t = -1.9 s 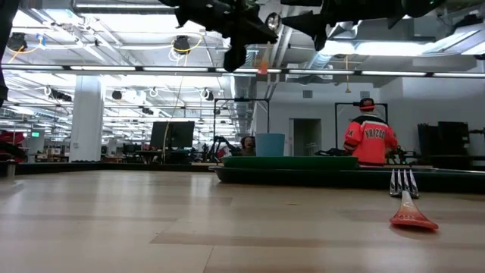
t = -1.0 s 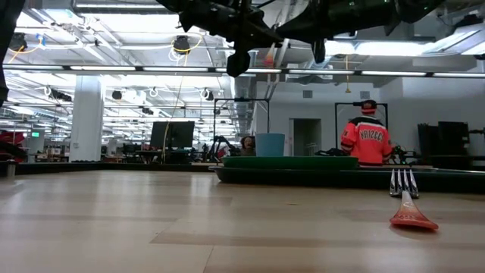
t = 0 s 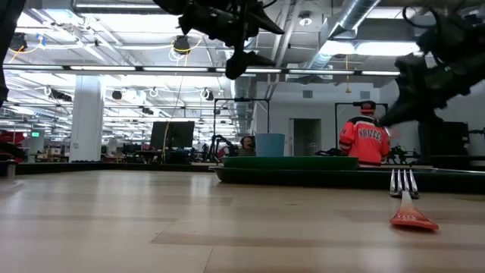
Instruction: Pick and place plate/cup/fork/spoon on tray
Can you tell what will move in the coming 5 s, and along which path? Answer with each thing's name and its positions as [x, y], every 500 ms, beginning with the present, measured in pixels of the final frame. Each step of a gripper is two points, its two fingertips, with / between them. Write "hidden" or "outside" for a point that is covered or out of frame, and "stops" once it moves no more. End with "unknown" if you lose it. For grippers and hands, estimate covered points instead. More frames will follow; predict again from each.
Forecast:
spoon with orange handle: [385, 128] [401, 143] [435, 145] [442, 160] [438, 163] [434, 167] [430, 170] [430, 170] [430, 170] [430, 170] hidden
robot's left gripper: [275, 63]/[283, 35] [274, 66]/[282, 40] [273, 67]/[282, 42] [272, 70]/[282, 45] [272, 71]/[282, 47] [272, 71]/[282, 47] [272, 70]/[282, 47] [273, 66]/[281, 40] [273, 67]/[281, 41] [271, 70]/[278, 44] [269, 71]/[277, 46]
robot's right gripper: [381, 121]/[381, 121] [394, 141]/[394, 141] [427, 141]/[427, 141] [426, 154]/[426, 154] [427, 163]/[428, 164] [429, 171]/[435, 172] [404, 151]/[415, 155] [376, 96]/[378, 109] [435, 119]/[451, 140] [410, 177]/[437, 189] [380, 178]/[405, 189]

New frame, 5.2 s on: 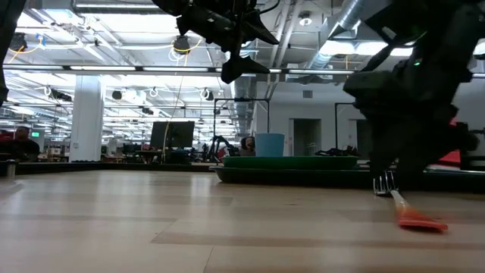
fork with orange handle: [404, 204] [409, 195] [430, 157] [412, 153] [401, 153] [401, 159] [397, 166] [396, 168] stops
robot's left gripper: [269, 71]/[277, 46] [269, 72]/[277, 46] [269, 72]/[277, 46] [268, 74]/[277, 50] [268, 75]/[278, 51] [267, 76]/[278, 53] [267, 76]/[278, 54] [267, 76]/[278, 54] [268, 75]/[278, 52] outside [202, 34]/[202, 14]
robot's right gripper: [374, 176]/[397, 187] [381, 191]/[387, 194] [374, 142]/[375, 142] [381, 118]/[381, 118] [390, 135]/[390, 135] [392, 151]/[393, 151] [386, 159]/[388, 160] [386, 163]/[394, 168] [400, 145]/[409, 149] [374, 10]/[372, 21] [395, 7]/[389, 19]

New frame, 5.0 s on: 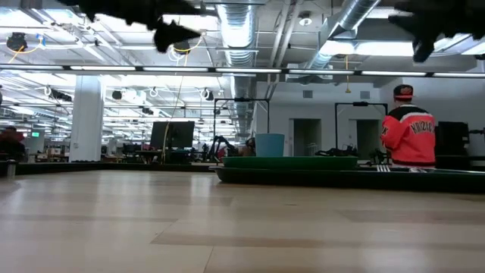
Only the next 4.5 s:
robot's left gripper: [202, 34]/[202, 14] [177, 44]/[170, 21] [143, 21]/outside [137, 68]/[135, 48] [137, 80]/[135, 58] [136, 87]/[135, 65] stops
robot's right gripper: [395, 7]/[389, 19] [384, 38]/[377, 49] [384, 39]/[378, 50] [382, 49]/[376, 60] [379, 69]/[375, 79] stops

